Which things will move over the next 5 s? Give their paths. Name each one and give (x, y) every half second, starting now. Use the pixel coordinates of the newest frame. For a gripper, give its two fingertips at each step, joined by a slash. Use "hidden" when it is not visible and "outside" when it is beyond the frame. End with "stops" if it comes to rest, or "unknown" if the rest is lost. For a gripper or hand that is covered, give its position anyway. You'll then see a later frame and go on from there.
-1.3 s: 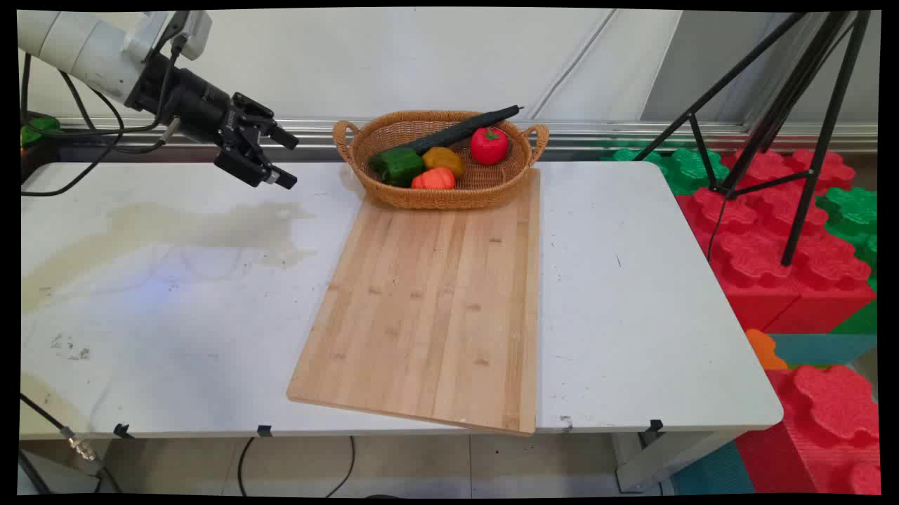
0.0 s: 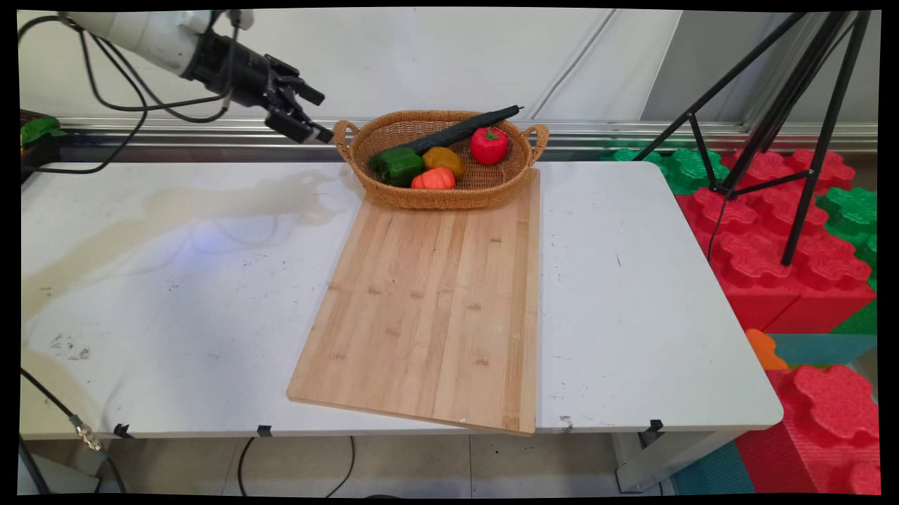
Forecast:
black two-finger gripper: (330, 137)/(322, 100) (361, 136)/(350, 100) (392, 135)/(379, 100) (416, 135)/(402, 101) (434, 137)/(419, 105) (443, 140)/(428, 110) (448, 142)/(433, 114) (453, 144)/(437, 118) (449, 137)/(442, 125) (446, 133)/(440, 123) (444, 122)/(438, 112)

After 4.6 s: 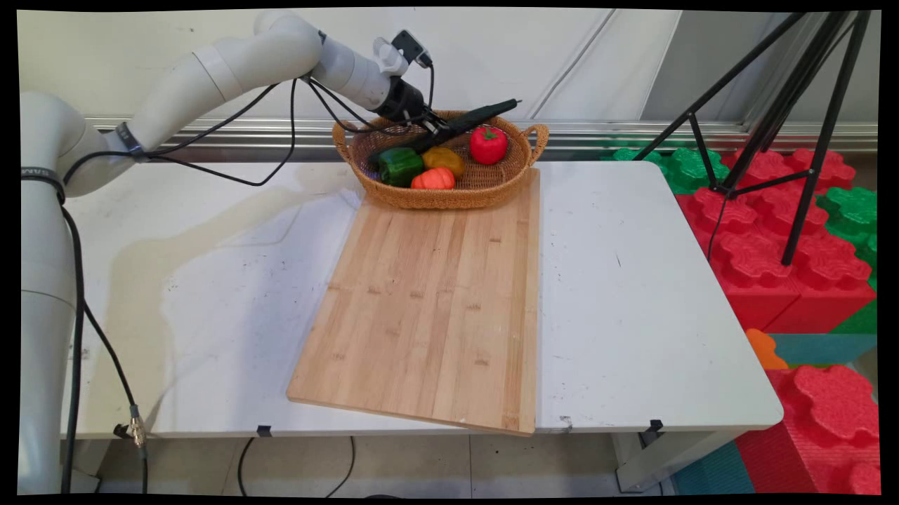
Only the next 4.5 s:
long dark green cucumber: (442, 132) (438, 121) (433, 103) (426, 87) (414, 90) (404, 114) (397, 160) (400, 200) (408, 238) (413, 264)
black two-finger gripper: (445, 132)/(440, 122) (444, 119)/(438, 110) (438, 102)/(434, 92) (429, 86)/(426, 75) (417, 89)/(415, 78) (407, 113)/(405, 101) (399, 159)/(400, 147) (404, 201)/(406, 188) (413, 240)/(415, 227) (419, 267)/(421, 252)

